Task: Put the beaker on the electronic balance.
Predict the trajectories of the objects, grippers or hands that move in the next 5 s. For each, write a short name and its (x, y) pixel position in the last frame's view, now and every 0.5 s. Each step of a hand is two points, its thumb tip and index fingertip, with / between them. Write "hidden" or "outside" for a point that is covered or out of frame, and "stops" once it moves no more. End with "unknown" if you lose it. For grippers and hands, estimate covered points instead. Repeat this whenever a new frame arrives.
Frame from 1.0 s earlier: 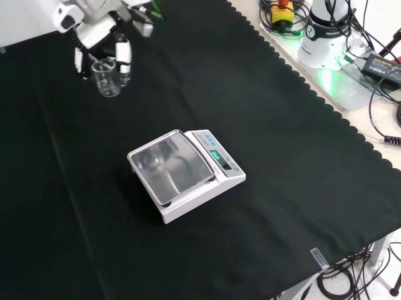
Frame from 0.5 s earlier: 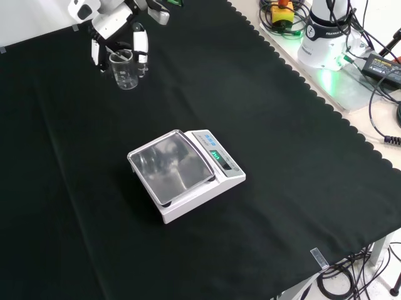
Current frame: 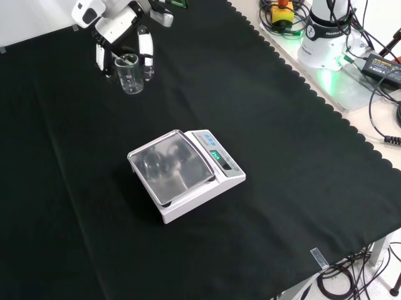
clear glass beaker: (130, 74) (138, 93) (149, 114) (160, 126) (167, 132) (173, 138) (174, 147) (172, 154) (172, 155) (173, 156) (175, 157)
white five-fingered robot hand: (147, 77)/(113, 79) (157, 97)/(122, 99) (168, 117)/(132, 120) (178, 129)/(143, 133) (185, 134)/(151, 139) (190, 140)/(158, 144) (190, 152)/(159, 155) (189, 160)/(157, 161) (189, 163)/(156, 163) (191, 165)/(156, 165) (193, 167)/(156, 166)

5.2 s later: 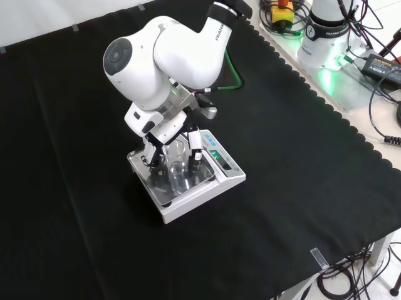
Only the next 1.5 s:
white five-fingered robot hand: (194, 168)/(156, 167) (199, 166)/(149, 167) (197, 147)/(139, 149) (199, 123)/(140, 121)

